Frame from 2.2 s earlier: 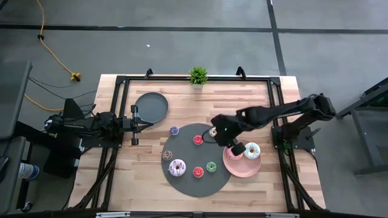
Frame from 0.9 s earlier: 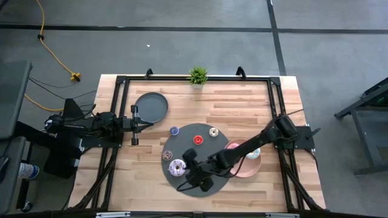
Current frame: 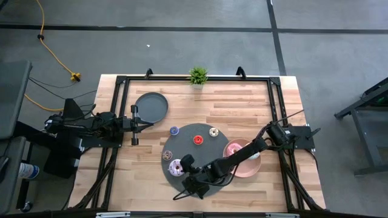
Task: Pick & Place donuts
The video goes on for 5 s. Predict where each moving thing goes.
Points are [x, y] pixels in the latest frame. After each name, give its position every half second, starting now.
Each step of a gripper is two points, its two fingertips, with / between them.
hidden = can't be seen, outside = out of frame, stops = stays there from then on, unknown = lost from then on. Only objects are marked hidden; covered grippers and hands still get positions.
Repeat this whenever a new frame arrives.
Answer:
large purple donut: [177, 168] [177, 168] [177, 167] [176, 167] [176, 167] [176, 166] [178, 161] [190, 153] [215, 153] [230, 153] hidden
robot's right gripper: [186, 181]/[182, 173] [184, 180]/[180, 172] [183, 177]/[179, 169] [181, 177]/[177, 170] [181, 176]/[177, 171] [180, 173]/[178, 170] [180, 168]/[178, 166] [192, 159]/[192, 156] [212, 163]/[212, 159] [232, 167]/[233, 164] [244, 178]/[244, 174]

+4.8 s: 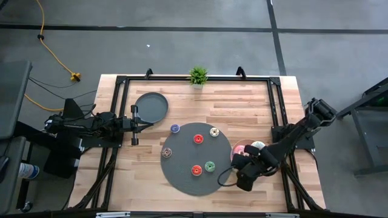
robot's right gripper: [239, 172]/[240, 169] [250, 178]/[250, 174] [255, 171]/[255, 167] [256, 170]/[257, 167] [254, 170]/[256, 166] [249, 169]/[251, 166] [247, 171]/[251, 165] [247, 173]/[252, 164] [241, 174]/[245, 165] [229, 168]/[232, 159] [221, 141]/[223, 133]

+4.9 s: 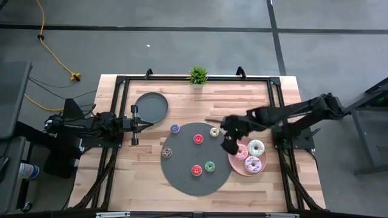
robot's right gripper: [222, 146]/[224, 137] [220, 130]/[222, 122] [219, 121]/[224, 115] [217, 124]/[223, 121] [216, 127]/[222, 124] [213, 127]/[219, 124] [213, 133]/[218, 130] stops

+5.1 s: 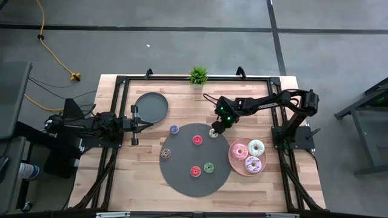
robot's right gripper: [214, 133]/[218, 130] [212, 134]/[217, 132] [211, 135]/[216, 133] [212, 135]/[215, 133] [211, 135]/[214, 134] [212, 135]/[213, 134] [212, 135]/[212, 135] [209, 134]/[209, 134] [210, 133]/[210, 133] [209, 134]/[213, 131] [210, 135]/[213, 132]

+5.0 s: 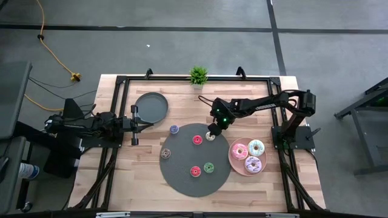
small cream sprinkled donut: [210, 136] [210, 136] [209, 136] [208, 137] [199, 130] [185, 117] [171, 106] [162, 107] stops
robot's right gripper: [210, 135]/[213, 132] [208, 136]/[212, 133] [209, 136]/[211, 134] [209, 136]/[209, 135] [205, 130]/[205, 130] [192, 113]/[193, 112] [171, 105]/[172, 104] [163, 106]/[163, 106] [163, 104]/[163, 104] [162, 105]/[163, 105] [162, 109]/[162, 108]

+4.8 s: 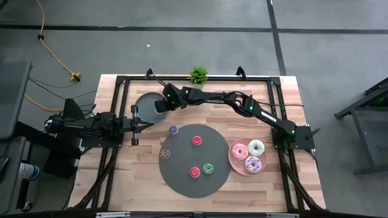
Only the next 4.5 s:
robot's right gripper: [161, 108]/[162, 108] [163, 108]/[163, 108] [163, 108]/[164, 108] [162, 108]/[166, 108] [159, 107]/[164, 106] [160, 106]/[165, 103] [165, 111]/[168, 106] [175, 120]/[176, 114] [180, 126]/[184, 121] [176, 127]/[180, 123]

